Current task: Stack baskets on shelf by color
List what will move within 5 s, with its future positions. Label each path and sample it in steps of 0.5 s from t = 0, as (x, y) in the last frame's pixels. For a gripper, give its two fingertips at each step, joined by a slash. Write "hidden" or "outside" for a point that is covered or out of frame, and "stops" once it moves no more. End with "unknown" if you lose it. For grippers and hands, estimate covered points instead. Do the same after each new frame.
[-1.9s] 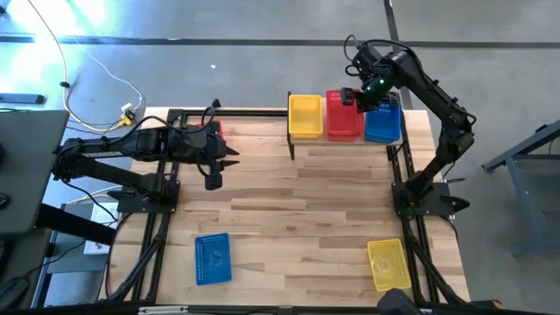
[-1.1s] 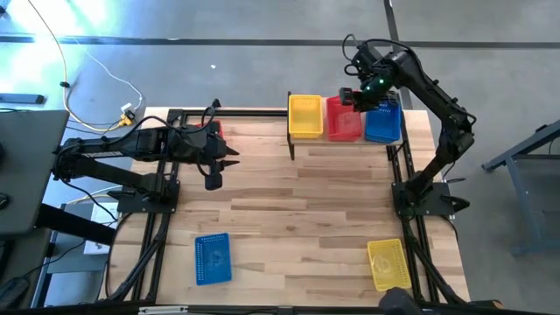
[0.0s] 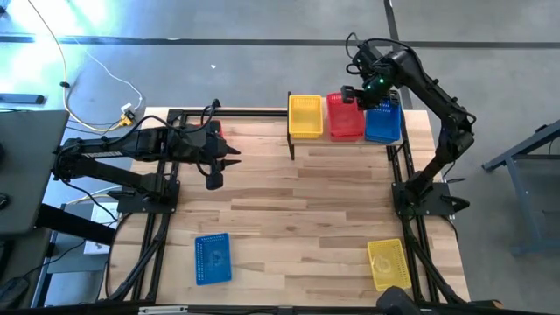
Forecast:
robot's left gripper: (240, 154)/(241, 160) (240, 154)/(241, 160) (240, 152)/(241, 159) (240, 150)/(240, 156) (232, 138)/(234, 144) (207, 126)/(212, 130) (192, 118)/(198, 119) (199, 129)/(204, 130) (195, 123)/(201, 124) (193, 135)/(198, 136) (202, 139)/(207, 141)
robot's right gripper: (358, 110)/(358, 110) (358, 110)/(358, 111) (355, 111)/(359, 111) (358, 109)/(362, 109) (353, 112)/(357, 111) (343, 120)/(346, 118) (325, 117)/(328, 114) (320, 114)/(323, 111) stops

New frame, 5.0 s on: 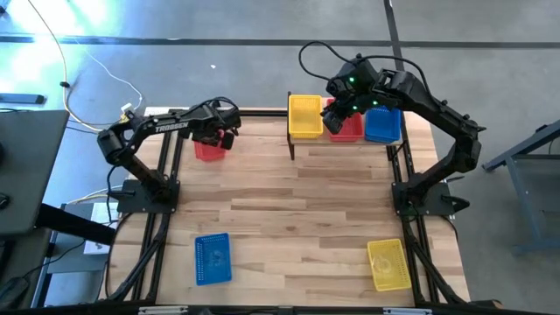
red plastic basket: (209, 140) (209, 140) (209, 140) (209, 140) (209, 140) (209, 141) (206, 145) (216, 147) (225, 150) (231, 155) (237, 161)
robot's left gripper: (202, 139)/(207, 141) (221, 143)/(226, 145) (213, 152)/(216, 156) (214, 153)/(216, 158) (212, 154)/(214, 158) (211, 156)/(213, 161) (213, 160)/(213, 160) (218, 164)/(218, 165) (232, 171)/(232, 171) (234, 180)/(234, 180) (227, 180)/(227, 180)
robot's right gripper: (321, 114)/(323, 111) (321, 114)/(323, 111) (321, 114)/(323, 111) (319, 117)/(322, 114) (319, 117)/(321, 114) (319, 117)/(321, 114) (319, 117)/(321, 114) (319, 117)/(321, 114) (308, 128)/(311, 126) (300, 155)/(303, 153) (291, 179)/(294, 177)

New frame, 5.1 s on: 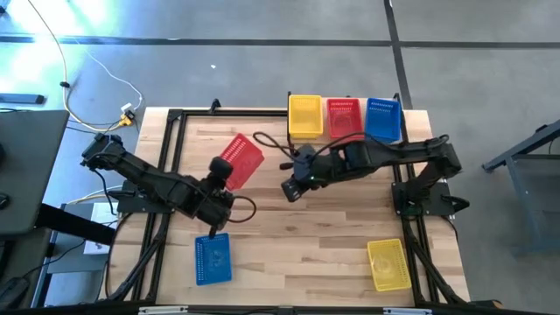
red plastic basket: (238, 162) (227, 169) (227, 159) (234, 149) (238, 141) (241, 141) (242, 145) (244, 145) (250, 143) (259, 139) (270, 131)
robot's left gripper: (225, 180)/(225, 180) (216, 187)/(216, 187) (219, 178)/(219, 178) (227, 164)/(227, 164) (228, 156)/(228, 156) (230, 158)/(230, 158) (231, 159)/(231, 159) (234, 160)/(231, 163) (235, 168)/(230, 174) (227, 182)/(225, 190) (226, 179)/(224, 187)
robot's right gripper: (290, 183)/(293, 181) (285, 195)/(288, 193) (281, 181)/(285, 179) (270, 150)/(277, 150) (261, 149)/(268, 150) (252, 152)/(258, 153) (256, 153)/(258, 153) (258, 151)/(258, 151) (265, 146)/(265, 146) (268, 148)/(268, 148) (286, 129)/(286, 129)

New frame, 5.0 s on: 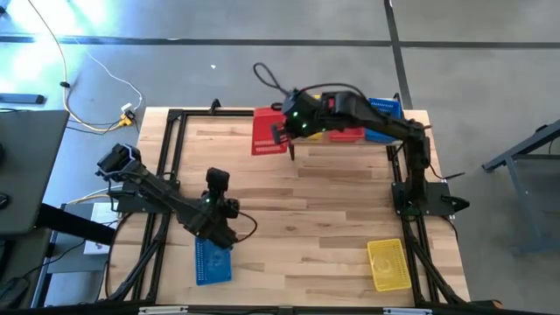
red plastic basket: (270, 131) (299, 115) (322, 93) (335, 77) (338, 76) (356, 89) (353, 96) (349, 110) (349, 116) stops
robot's left gripper: (226, 179)/(224, 187) (221, 162)/(223, 171) (236, 160)/(238, 169) (233, 152)/(235, 161) (227, 141)/(230, 150) stops
robot's right gripper: (286, 129)/(286, 129) (314, 112)/(314, 112) (337, 92)/(337, 92) (356, 73)/(356, 73) (355, 74)/(355, 74) (370, 89)/(370, 89) (368, 96)/(368, 96) (363, 107)/(363, 107) (366, 116)/(366, 116) stops

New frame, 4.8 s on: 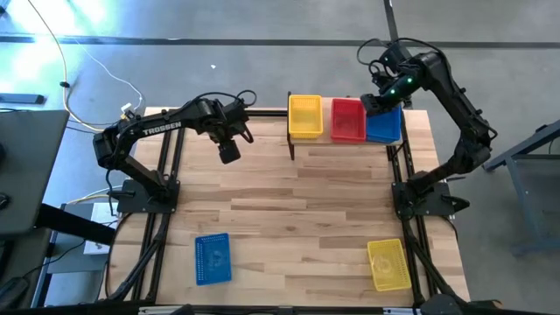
robot's left gripper: (226, 138)/(229, 146) (227, 138)/(230, 146) (227, 138)/(230, 146) (227, 138)/(230, 146) (227, 138)/(230, 146) (229, 149)/(231, 157) (223, 166)/(225, 174) (218, 170)/(219, 179) (216, 178)/(216, 188) (212, 192)/(210, 202) (204, 200)/(204, 209)
robot's right gripper: (366, 116)/(370, 116) (364, 122)/(368, 121) (359, 147)/(363, 145) (352, 146)/(356, 144) (354, 144)/(359, 143) (352, 154)/(356, 152) (348, 170)/(352, 167) (349, 191)/(354, 189) (358, 216)/(364, 214) (367, 235)/(373, 234) (374, 256)/(380, 255)

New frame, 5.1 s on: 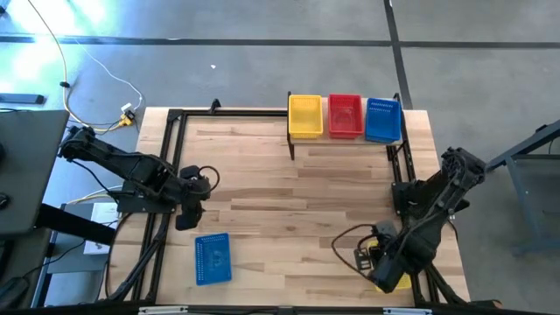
yellow plastic basket: (388, 264) (388, 264) (388, 264) (388, 264) (388, 264) (389, 264) (390, 263) (358, 231) (327, 199) (297, 163) (301, 109)
robot's right gripper: (376, 259)/(382, 258) (389, 268)/(396, 267) (387, 288)/(392, 284) (394, 297)/(395, 290) (392, 295)/(392, 288) (395, 294)/(394, 287) (391, 290)/(391, 289) (355, 276)/(355, 276) (319, 239)/(319, 239) (298, 190)/(298, 190) (300, 138)/(300, 138)

